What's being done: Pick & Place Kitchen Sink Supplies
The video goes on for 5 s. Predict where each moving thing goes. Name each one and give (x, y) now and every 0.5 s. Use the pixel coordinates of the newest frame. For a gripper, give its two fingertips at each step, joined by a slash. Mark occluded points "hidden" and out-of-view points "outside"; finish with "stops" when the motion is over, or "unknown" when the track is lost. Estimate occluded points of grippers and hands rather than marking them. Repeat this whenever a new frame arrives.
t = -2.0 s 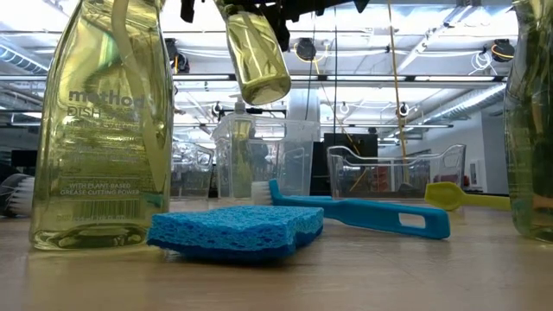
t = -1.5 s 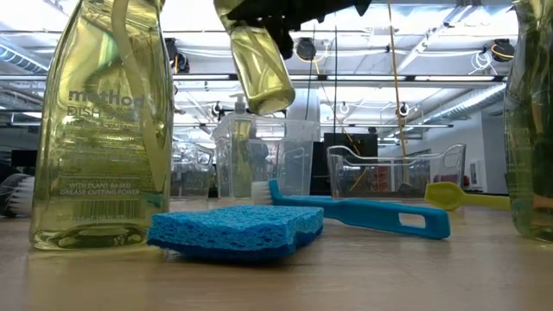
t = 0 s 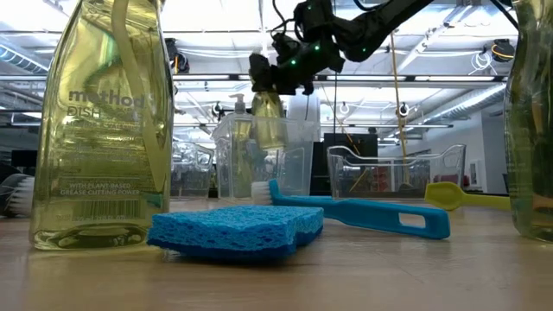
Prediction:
yellow dish soap bottle: (269, 107) (268, 115) (268, 123) (268, 130) (268, 133) (268, 134) (268, 135) (267, 135) (267, 135) (267, 135) (269, 141)
robot's right gripper: (258, 85)/(268, 88) (256, 100)/(267, 102) (257, 105)/(269, 107) (256, 108)/(271, 110) (254, 109)/(272, 109) stops

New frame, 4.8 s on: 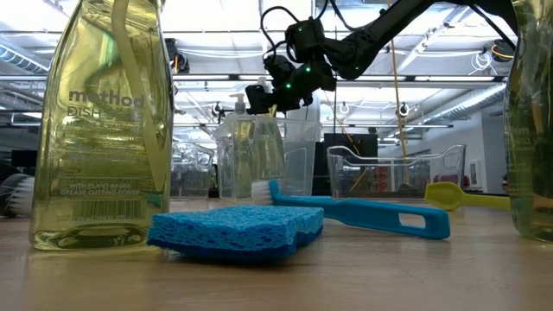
yellow dish soap bottle: (267, 135) (271, 148) (272, 149) stops
robot's right gripper: (253, 113)/(272, 110) (250, 112)/(274, 110) (250, 105)/(272, 98) (260, 121)/(282, 112) (260, 109)/(284, 100) (264, 94)/(287, 89) (264, 98)/(285, 98) (263, 101)/(282, 102) (268, 102)/(277, 103) (270, 99)/(277, 100) (273, 98)/(280, 99)

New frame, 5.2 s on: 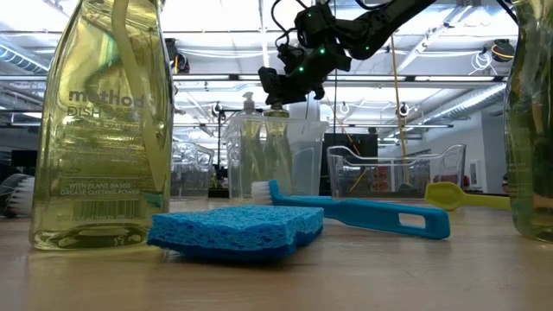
robot's right gripper: (270, 98)/(278, 99) (269, 100)/(279, 101) (272, 59)/(286, 60) outside outside outside outside outside outside outside outside

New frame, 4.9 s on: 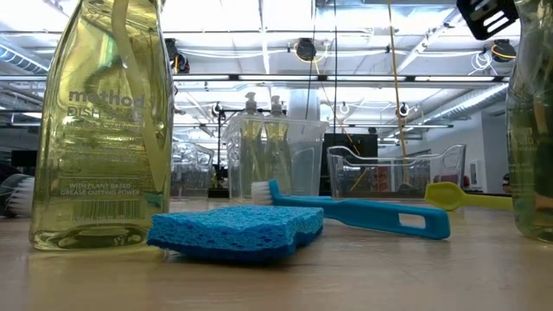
yellow dish soap bottle: (539, 114) (537, 114) (535, 114) (535, 112) (538, 105) (517, 79) (495, 54) (433, 30) (372, 18) (343, 16) (325, 17)

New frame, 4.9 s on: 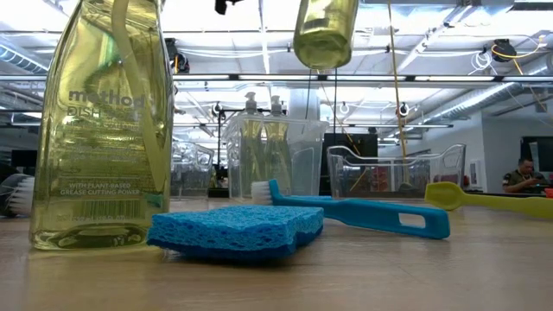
yellow dish soap bottle: (327, 17) (321, 17) (317, 19) (319, 26) (322, 33) (324, 41) (324, 42) (327, 41) (330, 38) stops
robot's left gripper: outside (290, 13)/outside (295, 17)/outside (291, 36)/(302, 13) (284, 43)/(289, 15) (297, 27)/outside (308, 26)/outside (320, 25)/outside (327, 20)/outside (329, 15)/outside (330, 9)/outside

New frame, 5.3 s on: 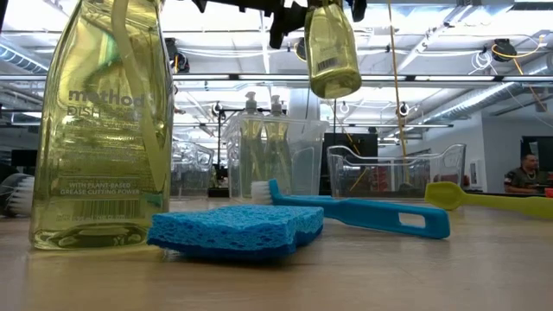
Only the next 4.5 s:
yellow dish soap bottle: (331, 39) (324, 48) (280, 42) (261, 60) (276, 77) (283, 106) (284, 128) (285, 137) (286, 141) (286, 143)
robot's left gripper: (328, 15)/outside (322, 27)/(330, 7) (278, 27)/(291, 18) (261, 45)/(275, 40) (278, 55)/(293, 48) (285, 82)/(301, 78) (288, 104)/(304, 102) (289, 110)/(304, 108) (290, 114)/(306, 111) (289, 115)/(307, 112)

